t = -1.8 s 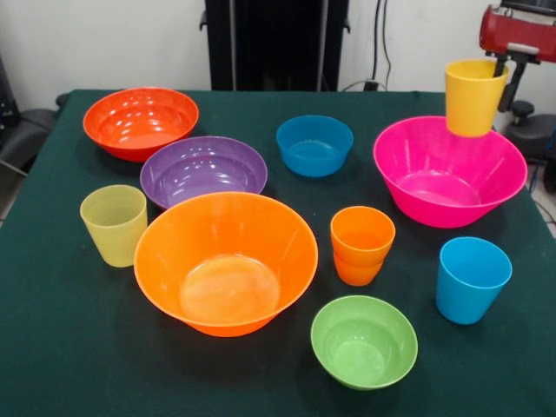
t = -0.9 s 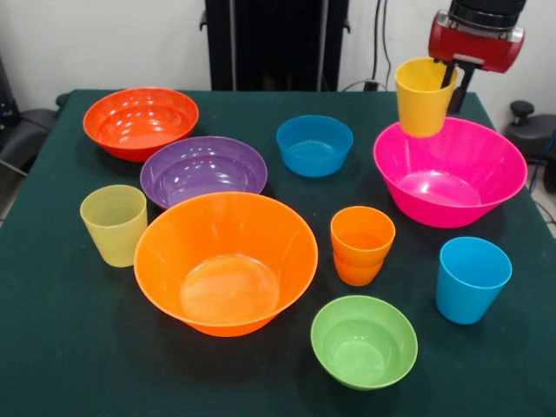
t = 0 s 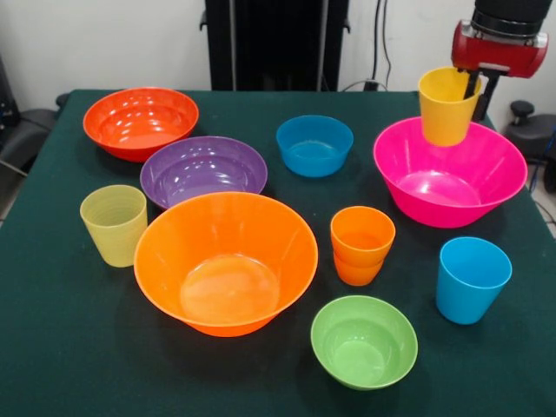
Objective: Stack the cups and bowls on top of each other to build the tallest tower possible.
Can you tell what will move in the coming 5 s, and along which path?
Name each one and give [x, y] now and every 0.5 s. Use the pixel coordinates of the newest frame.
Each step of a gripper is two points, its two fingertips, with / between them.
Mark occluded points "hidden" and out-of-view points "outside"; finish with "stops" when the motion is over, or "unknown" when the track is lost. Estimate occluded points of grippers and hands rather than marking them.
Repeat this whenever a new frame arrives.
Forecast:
yellow cup: [447, 105] [444, 115] [440, 129] [440, 143] [437, 158] [433, 166] [431, 169] stops
gripper: [473, 120]/[473, 120] [470, 130]/[470, 130] [465, 145]/[465, 145] [465, 159]/[465, 159] [459, 172]/[459, 172] [456, 184]/[456, 184] [452, 187]/[452, 187] stops

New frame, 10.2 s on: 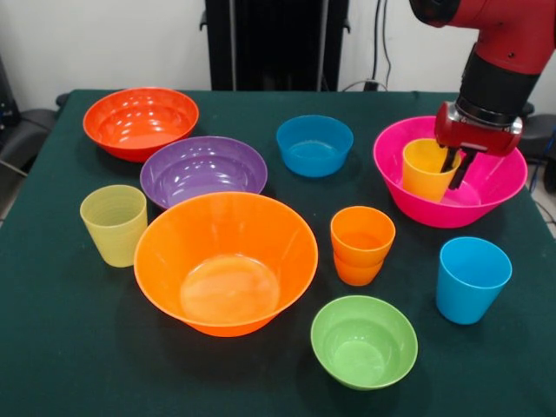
gripper: [450, 189]/[450, 189] [465, 192]/[437, 186] [468, 191]/[439, 185] [468, 191]/[439, 185] [479, 186]/[449, 180] [495, 178]/[463, 172] [498, 176]/[466, 170] [502, 172]/[469, 167] [511, 149]/[477, 143] [514, 139]/[480, 132] [506, 139]/[472, 133]

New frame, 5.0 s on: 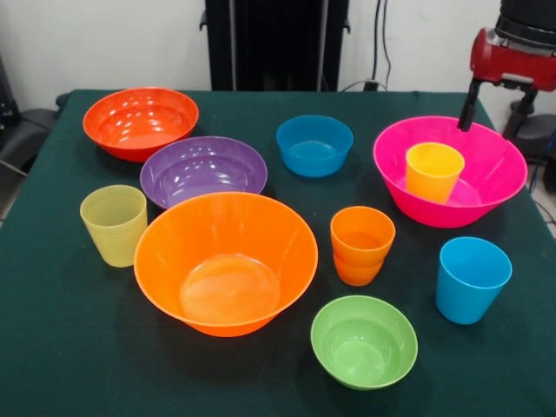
gripper: [504, 139]/[471, 133] [487, 147]/[455, 141] [439, 153]/[408, 146] [381, 150]/[351, 141] [332, 148]/[302, 137] [297, 155]/[267, 145] [298, 163]/[266, 152] [308, 170]/[274, 160] [324, 194]/[288, 183] [321, 211]/[286, 200] [304, 219]/[271, 208]

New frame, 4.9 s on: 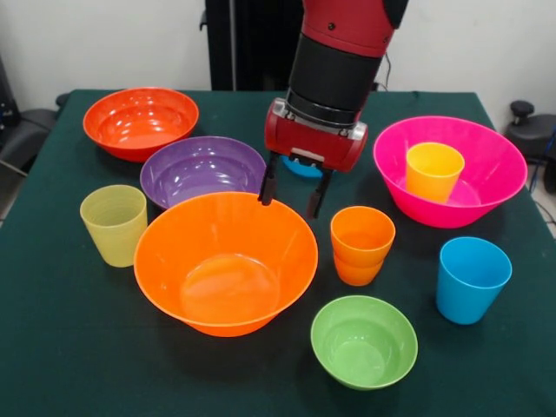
gripper: [309, 218]/[275, 207] [295, 224]/[262, 213] [311, 238]/[277, 227] [336, 255]/[301, 244] [324, 268]/[290, 256] [314, 274]/[281, 263] [312, 273]/[280, 261] [312, 272]/[281, 261] [308, 292]/[277, 280] [308, 306]/[276, 295] [311, 307]/[279, 296]

